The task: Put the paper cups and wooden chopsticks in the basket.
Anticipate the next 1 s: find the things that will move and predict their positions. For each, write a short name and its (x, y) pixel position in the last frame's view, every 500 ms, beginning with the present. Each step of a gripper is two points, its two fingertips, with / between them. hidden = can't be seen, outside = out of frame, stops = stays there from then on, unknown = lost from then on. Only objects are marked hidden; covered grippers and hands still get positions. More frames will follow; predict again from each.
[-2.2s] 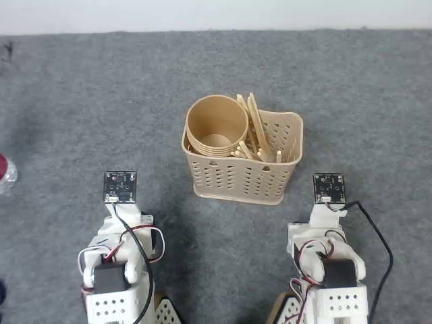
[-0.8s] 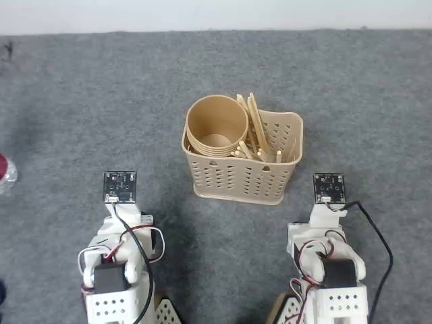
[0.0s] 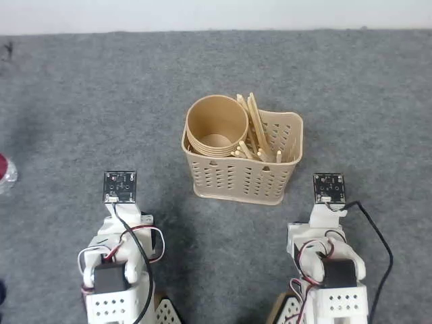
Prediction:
left gripper: (128, 225)/(134, 225) (120, 227)/(125, 226) (111, 228)/(117, 227)

